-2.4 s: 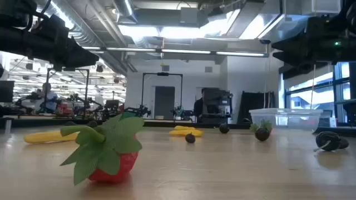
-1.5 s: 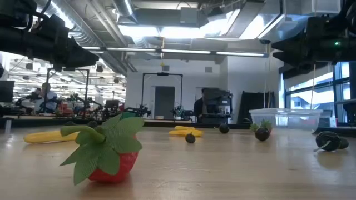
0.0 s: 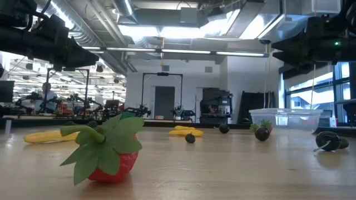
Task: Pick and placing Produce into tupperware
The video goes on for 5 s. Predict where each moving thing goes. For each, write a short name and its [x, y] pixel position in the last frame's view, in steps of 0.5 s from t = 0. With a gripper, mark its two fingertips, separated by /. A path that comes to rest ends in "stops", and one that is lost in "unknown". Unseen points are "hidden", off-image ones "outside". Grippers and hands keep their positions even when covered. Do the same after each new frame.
robot's right gripper: [271, 47]/[272, 55] [271, 47]/[272, 55] [271, 47]/[272, 57] [271, 46]/[272, 57] [271, 47]/[272, 58] [270, 50]/[272, 61] [271, 45]/[271, 61] [264, 38]/[265, 48] [242, 48]/[243, 51] [255, 90]/[250, 92] [269, 113]/[252, 110]

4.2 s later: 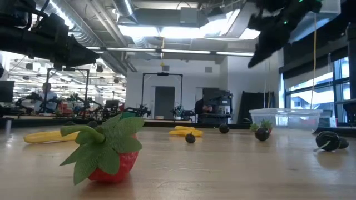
red toy strawberry: [266, 127] [266, 127] [266, 127] [266, 127] [266, 127] [262, 124] [247, 96] [254, 94] [277, 115] [276, 126] [276, 126]
robot's right gripper: [250, 68]/[249, 70] [260, 102]/[251, 102] [271, 117]/[251, 114] [277, 128]/[256, 125] [277, 133]/[261, 131] [272, 131]/[264, 130] [234, 93]/[230, 93] [260, 90]/[261, 91] [275, 117]/[276, 117] [276, 118]/[278, 118] [256, 89]/[254, 88]

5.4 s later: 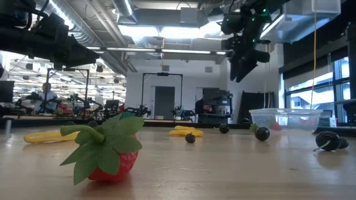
robot's right gripper: [238, 83]/[232, 82] [246, 107]/[239, 107] [247, 111]/[241, 112] [244, 111]/[236, 112] [263, 123]/[252, 123] [258, 129]/[248, 126] [258, 129]/[248, 127] [265, 134]/[256, 132] [263, 134]/[259, 133] [256, 124]/[254, 124] [249, 119]/[247, 118]

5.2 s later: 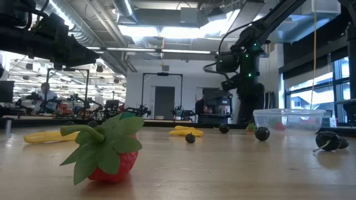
red toy strawberry: [251, 128] [250, 129] [249, 129] [249, 129] [247, 128] [256, 116] [271, 95] [283, 109] [286, 122] [286, 127] [286, 127]
robot's right gripper: [248, 119]/[247, 119] [247, 119]/[256, 119] [248, 128]/[258, 128] [251, 133]/[258, 133] [252, 133]/[253, 133] [240, 117]/[240, 117] [271, 91]/[271, 91] [283, 113]/[283, 113] [284, 115]/[287, 115] [257, 96]/[268, 99] [222, 79]/[230, 84]

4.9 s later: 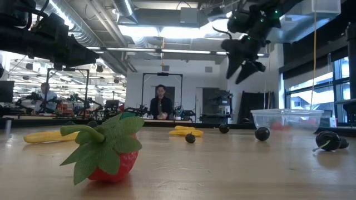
dark toy cherry: [224, 128] [224, 128] [224, 128] [224, 128] [224, 126] [233, 109] [253, 74] [273, 108] [283, 123] [284, 127] [284, 127]
robot's right gripper: [227, 79]/[235, 84] [215, 100]/[223, 104] [215, 120]/[221, 122] [214, 131]/[219, 132] [216, 133]/[217, 133] [209, 101]/[209, 101] [247, 76]/[247, 76] [270, 111]/[270, 111] [272, 114]/[274, 115] [245, 90]/[249, 97] [232, 66]/[226, 75]

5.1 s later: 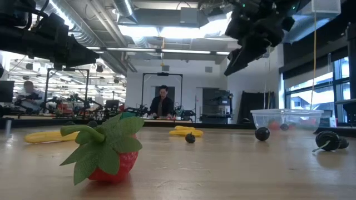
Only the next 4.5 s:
dark toy cherry: [262, 134] [262, 134] [262, 134] [262, 134] [262, 134] [244, 113] [235, 96] [258, 93] [277, 104] [285, 121]
robot's right gripper: [233, 69]/[226, 75] [256, 87]/[242, 89] [271, 116]/[252, 116] [278, 139]/[257, 137] [269, 138]/[256, 137] [261, 138]/[261, 137] [225, 89]/[225, 89] [258, 87]/[258, 87] [276, 110]/[276, 110] [281, 113]/[282, 113]

